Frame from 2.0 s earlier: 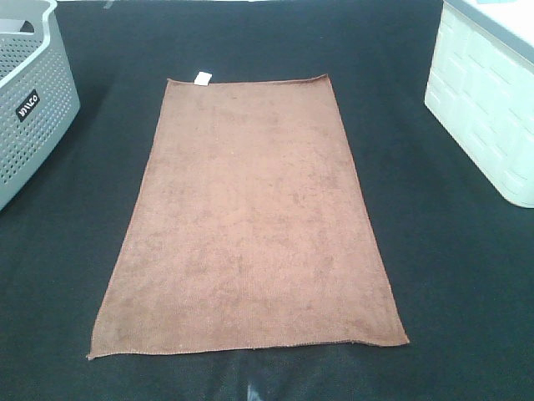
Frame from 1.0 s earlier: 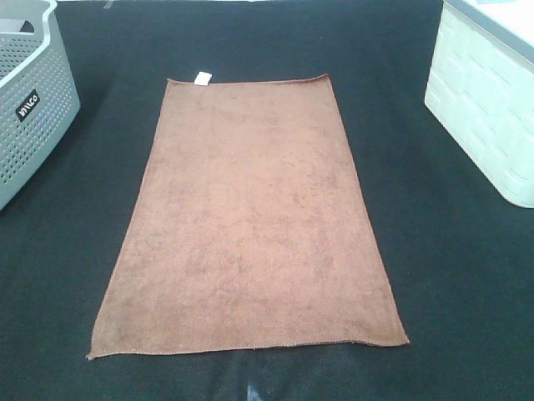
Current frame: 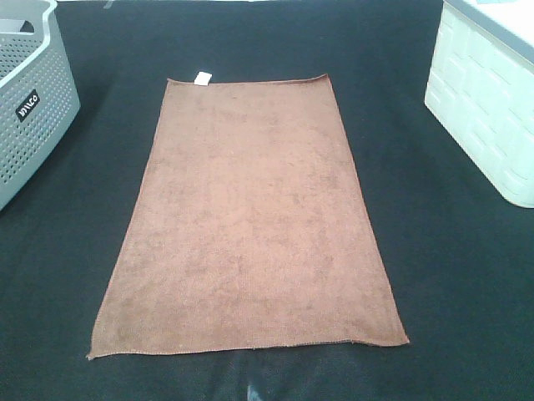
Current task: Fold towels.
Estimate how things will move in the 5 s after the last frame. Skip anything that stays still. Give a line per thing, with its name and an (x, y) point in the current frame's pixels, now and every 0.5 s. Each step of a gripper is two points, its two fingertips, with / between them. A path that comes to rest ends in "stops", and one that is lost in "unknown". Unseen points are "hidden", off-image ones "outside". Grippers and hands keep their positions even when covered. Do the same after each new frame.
left gripper: outside outside outside outside outside outside (65, 235)/(10, 268) (98, 264)/(48, 297) (121, 292)/(73, 322) (135, 293)/(96, 320) (132, 294)/(105, 315)
right gripper: outside outside outside outside outside outside (443, 274)/(508, 294) (389, 293)/(452, 309) (362, 314)/(424, 327) (350, 306)/(399, 318) (353, 303)/(386, 314)

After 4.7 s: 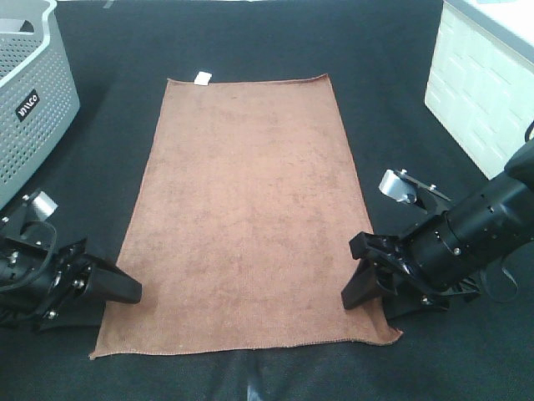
brown towel: (249, 229) (246, 228) (244, 228) (238, 258) (234, 251) (232, 198) (234, 165) (237, 143) (239, 135) (241, 137) (242, 142)
left gripper: (141, 293)/(107, 319) (124, 294)/(104, 311) (107, 295)/(101, 303) (79, 336)/(74, 344) (69, 314)/(63, 323) (92, 201)/(88, 207) (124, 114)/(120, 119) (139, 75)/(136, 80) (142, 71)/(139, 75) (155, 76)/(149, 81) (170, 91)/(148, 100)
right gripper: (345, 302)/(387, 314) (359, 304)/(385, 313) (374, 307)/(382, 313) (390, 345)/(397, 350) (386, 329)/(392, 335) (344, 202)/(349, 207) (322, 120)/(328, 123) (327, 81)/(331, 85) (324, 79)/(329, 82) (326, 81)/(332, 85) (323, 93)/(342, 99)

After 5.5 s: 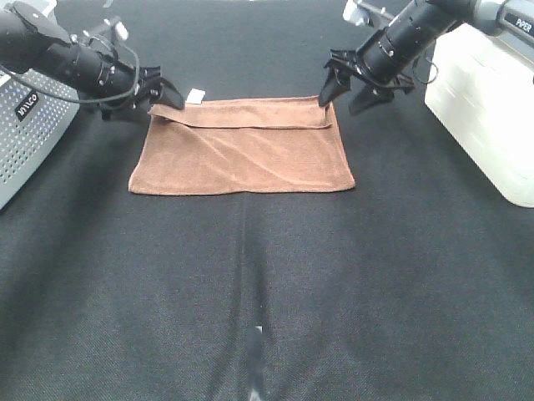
brown towel: (243, 148) (243, 148) (243, 148) (243, 148) (245, 148) (243, 154) (239, 164) (235, 174) (236, 156) stops
left gripper: (184, 105)/(147, 117) (178, 128)/(139, 149) (159, 142)/(117, 162) (162, 155)/(119, 175) (167, 171)/(146, 179) (157, 180)/(150, 181) (141, 182)/(135, 184) (125, 185)/(119, 188) (139, 142)/(133, 144) (149, 130)/(127, 135) (157, 130)/(112, 141)
right gripper: (320, 104)/(350, 112) (331, 126)/(364, 135) (336, 148)/(370, 156) (335, 162)/(369, 170) (336, 170)/(353, 172) (341, 177)/(347, 176) (347, 184)/(353, 184) (353, 191)/(358, 192) (342, 150)/(347, 151) (330, 139)/(349, 145) (319, 141)/(356, 153)

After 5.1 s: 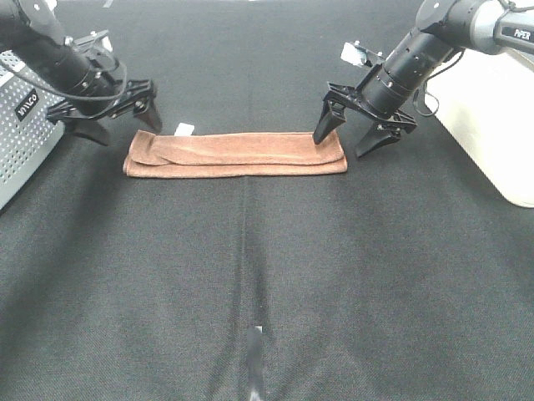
brown towel: (237, 155) (237, 155) (237, 155) (238, 155) (239, 155) (243, 152) (246, 149) (250, 147) (255, 146) stops
left gripper: (159, 130)/(108, 143) (166, 147)/(118, 161) (169, 147)/(124, 157) (165, 149)/(139, 155) (162, 151)/(154, 153) (197, 138)/(187, 140) (233, 124)/(221, 127) (269, 111)/(253, 116) (273, 64)/(231, 90) (228, 17)/(185, 43) (207, 18)/(168, 44)
right gripper: (316, 142)/(358, 155) (316, 142)/(358, 155) (316, 142)/(358, 155) (317, 142)/(358, 155) (317, 141)/(359, 154) (317, 138)/(360, 151) (318, 135)/(361, 149) (318, 133)/(361, 146) (305, 116)/(350, 131) (259, 83)/(300, 106) (233, 80)/(267, 110)

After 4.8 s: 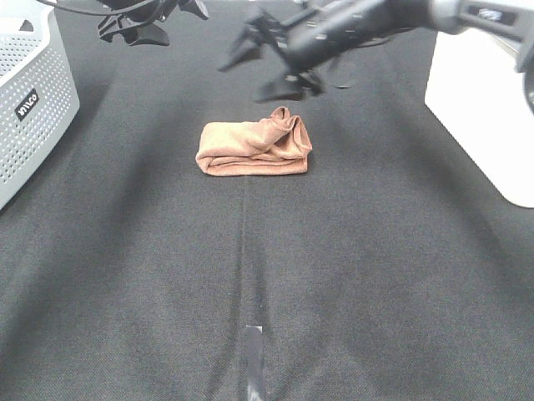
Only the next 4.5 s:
left gripper: (208, 17)/(169, 43) (207, 19)/(167, 46) (200, 24)/(159, 47) (171, 33)/(124, 44) outside outside outside outside outside outside
right gripper: (220, 69)/(255, 99) (252, 95)/(285, 126) (285, 113)/(317, 143) (310, 89)/(347, 110) outside outside outside outside outside outside

